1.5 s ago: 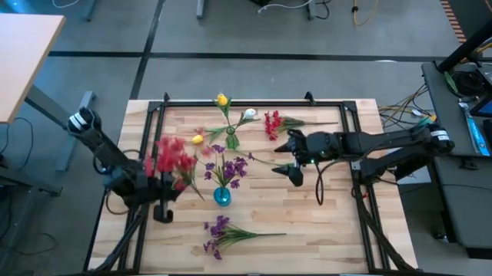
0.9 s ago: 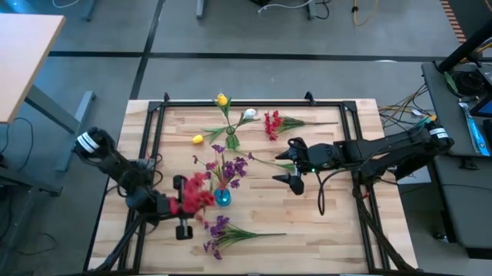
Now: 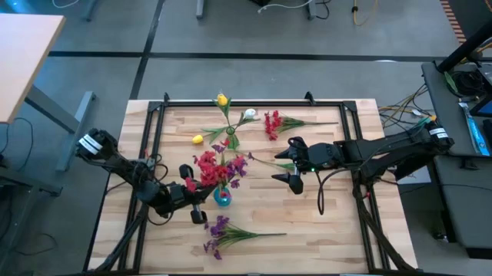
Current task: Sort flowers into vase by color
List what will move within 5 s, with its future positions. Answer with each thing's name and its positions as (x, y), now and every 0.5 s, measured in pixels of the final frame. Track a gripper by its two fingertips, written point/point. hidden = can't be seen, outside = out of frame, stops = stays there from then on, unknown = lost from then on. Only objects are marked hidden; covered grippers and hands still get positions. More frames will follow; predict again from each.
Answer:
red flower bunch: (216, 173) (220, 177) (224, 180) (227, 192) (227, 191) (227, 190) (226, 189) (224, 187) (222, 192) (219, 197) (218, 201)
robot's left gripper: (217, 184)/(217, 184) (217, 184)/(217, 185) (215, 182)/(218, 192) (196, 186)/(202, 197) (197, 185)/(200, 194) (213, 192)/(219, 204) (220, 189)/(224, 197) (215, 188)/(216, 189) (209, 194)/(211, 198) (202, 194)/(203, 198) (200, 192)/(201, 196)
robot's right gripper: (272, 176)/(275, 158) (272, 176)/(275, 158) (273, 176)/(276, 159) (276, 175)/(282, 160) (278, 175)/(285, 160) (277, 173)/(285, 159) (277, 173)/(285, 158) (277, 173)/(285, 158) (278, 172)/(285, 157) (287, 170)/(290, 159) (308, 175)/(308, 170)

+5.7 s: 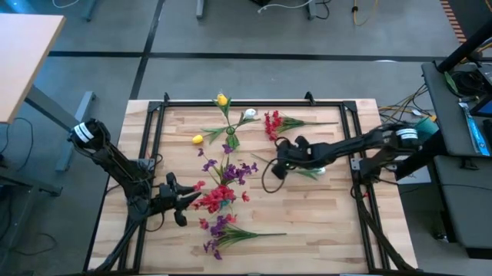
white tulip: (296, 168) (307, 177) (315, 185) (310, 188) (305, 191) (300, 188) (294, 176) (279, 137) (275, 119) (269, 118) (260, 120)
robot's right gripper: (278, 156)/(281, 152) (274, 174)/(274, 174) (303, 206)/(303, 206) (308, 189)/(315, 189) (299, 187)/(311, 192) (304, 186)/(307, 186) (295, 178)/(296, 178) (279, 137)/(279, 137) (271, 115)/(271, 115) (263, 118)/(263, 118) (249, 115)/(249, 115)

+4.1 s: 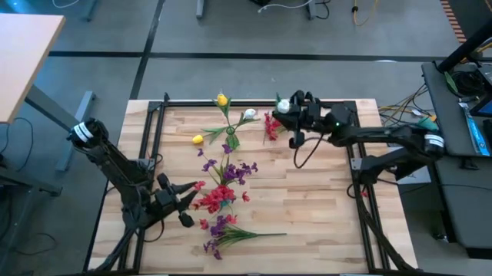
white tulip: (277, 116) (267, 118) (258, 121) (248, 123) (245, 121) (242, 118) (240, 117) (243, 120) (246, 123) stops
robot's left gripper: (198, 183)/(200, 187) (198, 183)/(200, 188) (198, 183)/(200, 188) (198, 183)/(200, 187) (200, 177)/(203, 181) (200, 174)/(203, 178) stops
robot's right gripper: (272, 113)/(272, 113) (261, 118)/(261, 118) (246, 119)/(246, 119) (244, 117)/(244, 116) (245, 113)/(245, 113) (240, 114)/(240, 114) (236, 114)/(236, 113) (236, 121)/(236, 110) (241, 128)/(240, 112) (254, 129)/(256, 112) (283, 126)/(288, 110)

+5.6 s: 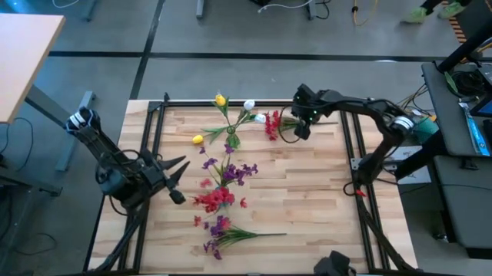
red flower bunch: (288, 124) (288, 124) (291, 116) (295, 90) (301, 95) (290, 127) (277, 138) (276, 139) (277, 136) (271, 137) (221, 127)
robot's left gripper: (186, 157)/(189, 161) (186, 157)/(189, 161) (186, 157)/(189, 161) (185, 155)/(188, 160) (202, 168)/(203, 174) (242, 166)/(245, 175) (263, 142)/(269, 162) (271, 131)/(275, 151) (278, 138)/(281, 152) (278, 143)/(278, 144) (225, 127)/(225, 128)
robot's right gripper: (299, 129)/(305, 118) (302, 128)/(306, 117) (304, 121)/(304, 120) (306, 89)/(306, 89) (299, 110)/(299, 110) (284, 144)/(284, 143) (275, 151)/(275, 150) (275, 150)/(275, 150) (274, 149)/(274, 148) (275, 154)/(272, 143) (289, 154)/(285, 137)

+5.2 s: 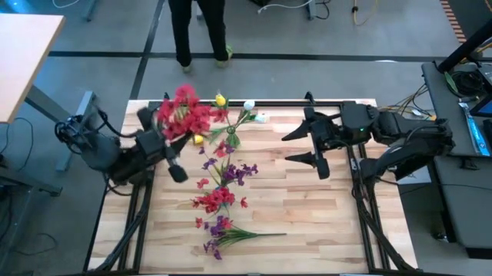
red flower bunch: (188, 118) (193, 137) (190, 143) (194, 152) (195, 154) (197, 156) (201, 160) (205, 166) (212, 174) (214, 177) (214, 178)
robot's left gripper: (197, 128)/(198, 129) (199, 145)/(199, 146) (202, 154)/(202, 154) (208, 164)/(208, 164) (207, 166)/(207, 166) (209, 168)/(209, 168) (211, 170)/(212, 171) (214, 173)/(215, 176) (218, 179)/(219, 181) stops

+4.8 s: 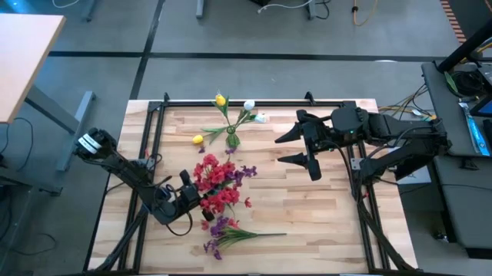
purple flower bunch: (233, 236) (233, 236) (233, 236) (233, 236) (233, 236) (233, 236) (233, 236) (232, 237) (231, 246) (222, 265) (216, 270)
robot's left gripper: (219, 181)/(220, 183) (219, 182)/(221, 186) (214, 182)/(220, 193) (204, 187)/(209, 200) (194, 191)/(196, 204) (195, 195)/(196, 208) (195, 199)/(196, 212) (195, 199)/(196, 212) (194, 203)/(194, 217) (201, 234)/(201, 250) (221, 251)/(221, 267)
robot's right gripper: (278, 159)/(276, 143) (278, 159)/(276, 143) (279, 158)/(277, 142) (284, 159)/(286, 146) (284, 191)/(284, 180) (272, 222)/(272, 210) (253, 241)/(253, 226) (253, 242)/(254, 230) (256, 240)/(255, 240) (238, 259)/(238, 259) (228, 264)/(228, 264)

